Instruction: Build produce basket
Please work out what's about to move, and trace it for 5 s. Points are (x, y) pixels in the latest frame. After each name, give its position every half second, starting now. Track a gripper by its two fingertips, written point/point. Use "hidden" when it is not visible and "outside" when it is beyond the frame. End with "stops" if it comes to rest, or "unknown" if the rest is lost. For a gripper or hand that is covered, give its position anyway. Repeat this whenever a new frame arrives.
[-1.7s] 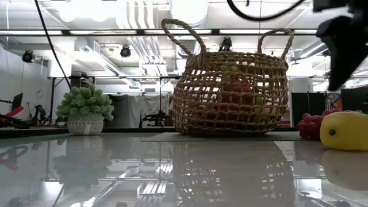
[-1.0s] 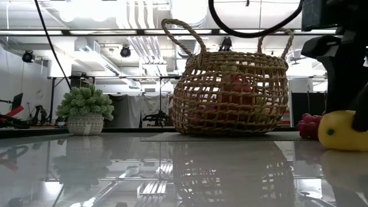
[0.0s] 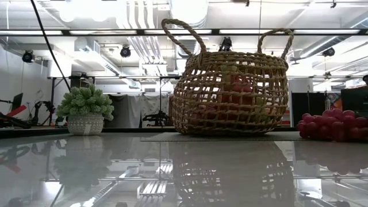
round red fruit: hidden hidden hidden hidden hidden hidden hidden hidden hidden (342, 12) (212, 28)
robot's right gripper: outside (226, 15)/(229, 14) (213, 50)/(219, 49) (207, 45)/(217, 46) (222, 4)/(225, 21) (318, 42)/(330, 53) outside outside outside outside (210, 11)/(218, 21)

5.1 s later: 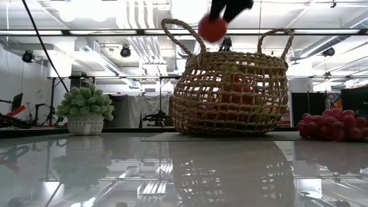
round red fruit: (212, 28) (207, 68) (198, 99) (191, 112) (190, 116) stops
woven basket: (231, 92) (227, 92) (223, 93) (223, 93) (227, 93) stops
robot's right gripper: (210, 28)/(219, 34) (211, 78)/(217, 76) (195, 100)/(202, 95) (194, 84)/(203, 81) (204, 34)/(214, 38) outside/(272, 2) outside outside outside outside outside

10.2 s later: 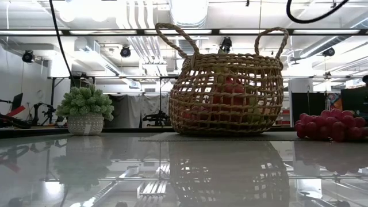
round green fruit: hidden hidden hidden hidden hidden hidden (330, 49) (254, 1) hidden hidden hidden
robot's right gripper: outside outside outside outside outside outside (323, 9)/(313, 35) outside outside outside outside

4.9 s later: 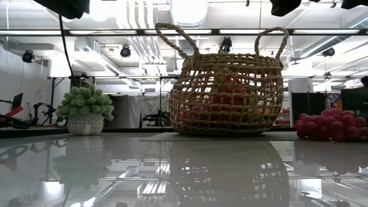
round green fruit: hidden hidden hidden (226, 1) (225, 2) (232, 55) (225, 77) (209, 94) (203, 101) stops
robot's left gripper: outside outside outside outside outside (231, 40)/(231, 40) (221, 56)/(223, 57) (224, 33)/(228, 33) outside outside outside
robot's right gripper: outside outside outside outside outside outside outside outside outside outside/(285, 7) (271, 11)/(267, 48)

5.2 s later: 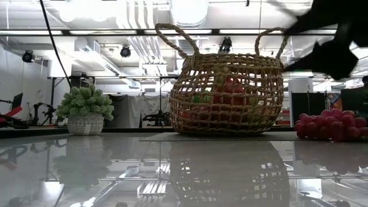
bunch of red grapes: (333, 125) (333, 125) (333, 125) (334, 125) (335, 125) (326, 83) (275, 37) (230, 31) (231, 72) (232, 85) (232, 87)
robot's right gripper: (275, 44)/(276, 76) (316, 95)/(329, 95) (332, 111)/(342, 104) (330, 126)/(338, 121) (333, 121)/(334, 121) (335, 87)/(335, 87) outside (223, 22)/(224, 22) (227, 62)/(227, 62) (226, 75)/(227, 75) (229, 67)/(233, 65)

